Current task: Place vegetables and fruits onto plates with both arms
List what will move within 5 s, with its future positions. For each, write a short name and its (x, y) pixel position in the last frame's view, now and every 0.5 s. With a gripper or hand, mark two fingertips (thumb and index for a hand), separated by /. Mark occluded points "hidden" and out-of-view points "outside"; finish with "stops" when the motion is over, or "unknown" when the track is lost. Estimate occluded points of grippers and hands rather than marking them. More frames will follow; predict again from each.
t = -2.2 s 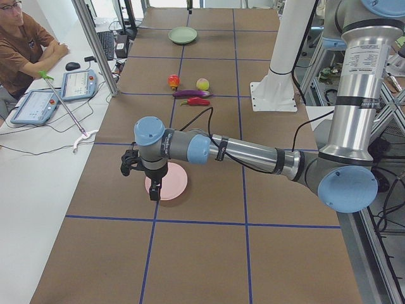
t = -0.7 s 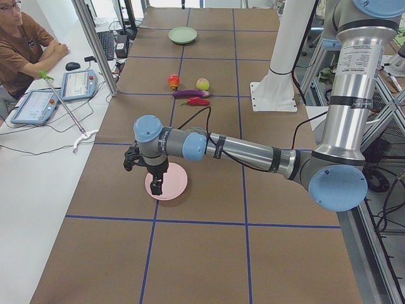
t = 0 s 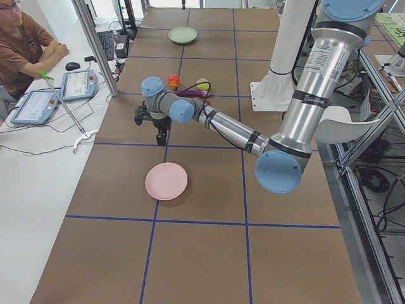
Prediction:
red chili pepper: (197, 102) (197, 102) (197, 102) (197, 102) (197, 102) (197, 102) (193, 100) (175, 100) (165, 128) (159, 161) (158, 175)
hand (person's right) on the left: (61, 44)/(67, 47) (61, 44)/(67, 47) (61, 44)/(67, 47) (61, 44)/(67, 47) (61, 44)/(67, 47) (61, 44)/(67, 47) (61, 44)/(67, 47) (61, 44)/(67, 47) (55, 42)/(62, 44) (46, 39)/(55, 39) (44, 39)/(54, 38)
robot's left gripper: (165, 146)/(169, 131) (181, 120)/(185, 107) (190, 107)/(194, 96) (194, 105)/(197, 95) (197, 106)/(200, 97) (198, 106)/(201, 98) (197, 101)/(198, 98) (178, 99)/(178, 95) (161, 137)/(162, 132) (160, 166)/(161, 162) (161, 181)/(162, 176)

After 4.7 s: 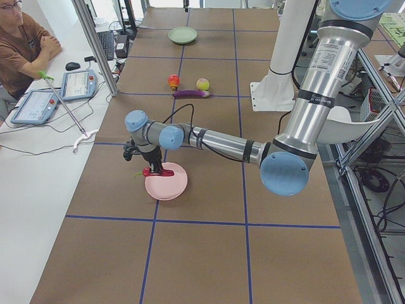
red chili pepper: (157, 173) (158, 176) (160, 180) (161, 183) stops
red-yellow pomegranate: (173, 81) (173, 81) (173, 81) (173, 81) hidden hidden hidden hidden hidden (166, 65) (168, 55)
robot's left gripper: (161, 174)/(161, 169) (161, 181)/(162, 172) (160, 168)/(162, 152) (169, 146)/(170, 131) (177, 131)/(177, 117) (180, 126)/(181, 112) (182, 123)/(182, 110) (182, 124)/(182, 111) (183, 119)/(182, 106) (188, 104)/(188, 92) (188, 96)/(189, 85)
robot's right gripper: (187, 14)/(185, 10) (188, 18)/(186, 15) (185, 25)/(184, 21) (182, 36)/(182, 33) (177, 49)/(180, 44) (167, 65)/(172, 61) (166, 75)/(174, 71) (170, 79)/(177, 76) (171, 82)/(178, 78) (166, 75)/(172, 72) (157, 42)/(163, 40)

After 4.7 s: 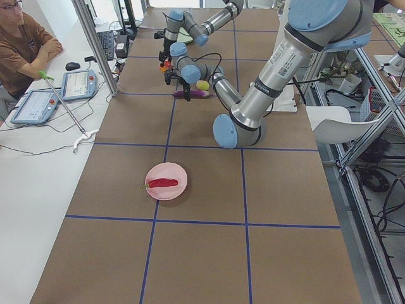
purple eggplant: (192, 94) (192, 94) (192, 94) (189, 103) (183, 124) (177, 144) (171, 162) (167, 175) stops
red-yellow pomegranate: (166, 65) (169, 49) (172, 34) (177, 26) (182, 28) (187, 29) hidden hidden hidden (189, 30) (189, 30)
robot's left gripper: (188, 100)/(189, 89) (189, 95)/(190, 85) (189, 95)/(190, 86) (187, 92)/(188, 87) (175, 98)/(176, 93) (171, 138)/(172, 133) (168, 168)/(169, 163) (163, 178)/(164, 169) (158, 171)/(160, 156) (157, 168)/(159, 153) (157, 167)/(159, 152)
robot's right gripper: (161, 63)/(167, 60) (159, 36)/(164, 33) (166, 28)/(170, 25) (177, 27)/(180, 24) (182, 27)/(185, 23) (177, 32)/(181, 28) (178, 44)/(183, 41) (185, 53)/(191, 51) (194, 60)/(201, 58) (200, 75)/(209, 73) (200, 82)/(210, 81)

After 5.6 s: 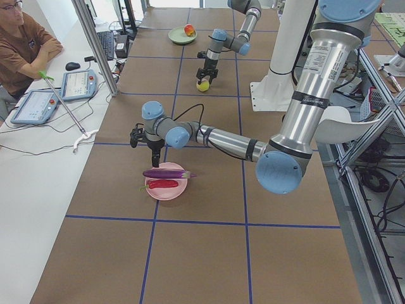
yellow-green round fruit: (202, 84) (189, 66) (182, 52) (179, 40) (177, 33) stops
robot's left gripper: (157, 167)/(159, 152) (157, 165)/(158, 150) (157, 164)/(158, 149) (157, 163)/(159, 148) (157, 161)/(159, 146) (155, 161)/(159, 146) (146, 173)/(154, 157) (144, 189)/(154, 172) stops
robot's right gripper: (199, 85)/(209, 84) (191, 74)/(199, 74) (172, 42)/(179, 41) (173, 34)/(178, 31) (177, 35)/(181, 30) (175, 24)/(179, 20) (177, 11)/(178, 7) (181, 7)/(181, 2) stops

